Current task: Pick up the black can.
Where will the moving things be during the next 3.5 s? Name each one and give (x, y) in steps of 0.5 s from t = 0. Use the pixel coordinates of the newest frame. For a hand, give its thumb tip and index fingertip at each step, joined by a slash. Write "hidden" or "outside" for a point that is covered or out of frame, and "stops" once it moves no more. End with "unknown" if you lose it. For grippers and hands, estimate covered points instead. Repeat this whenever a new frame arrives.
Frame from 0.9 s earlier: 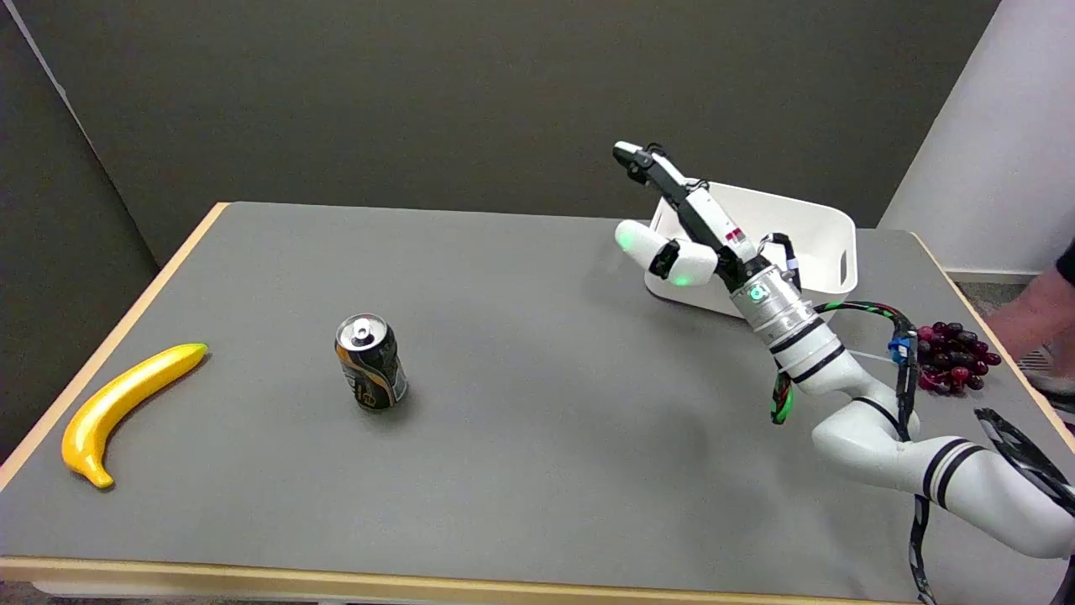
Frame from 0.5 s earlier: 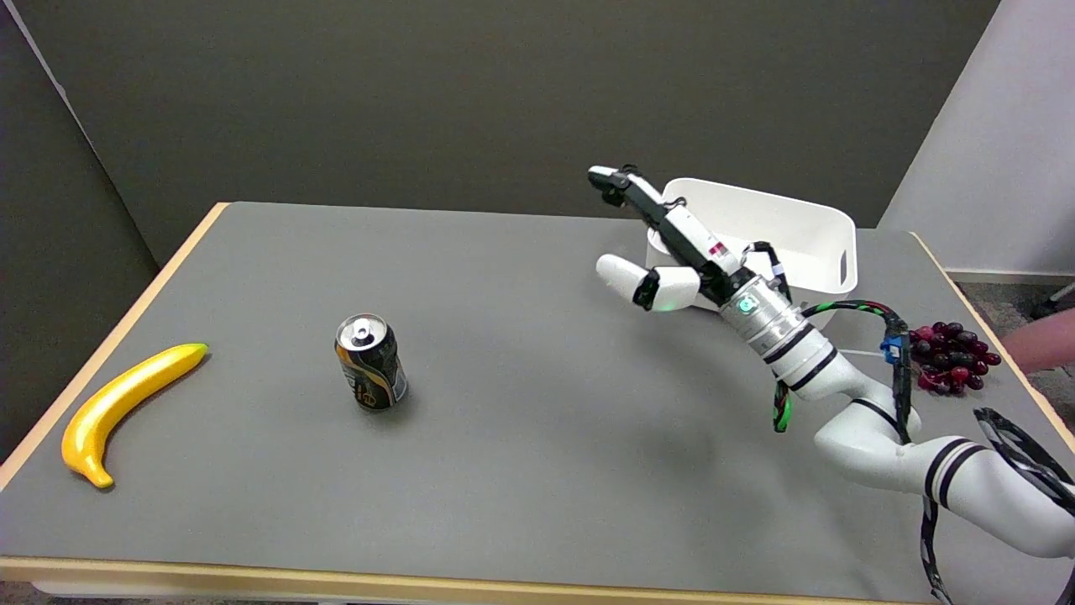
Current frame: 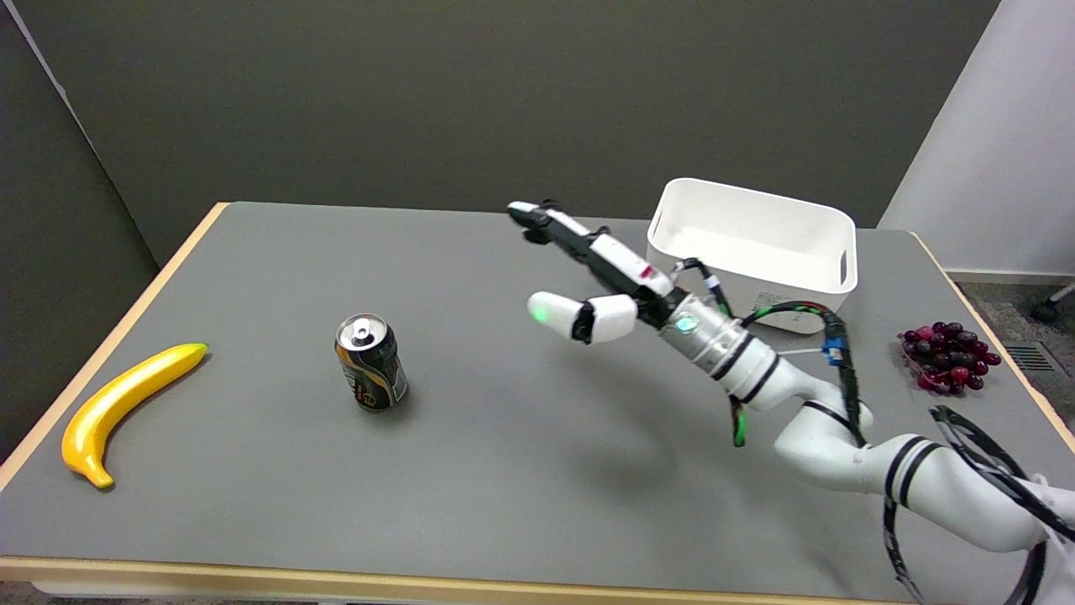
white and black robot hand: (534, 304)/(512, 208) (445, 331)/(427, 247) (390, 339)/(386, 265) (358, 354)/(360, 280) (346, 364)/(348, 293) (341, 366)/(342, 307) (347, 381)/(343, 328) (344, 400)/(358, 323)

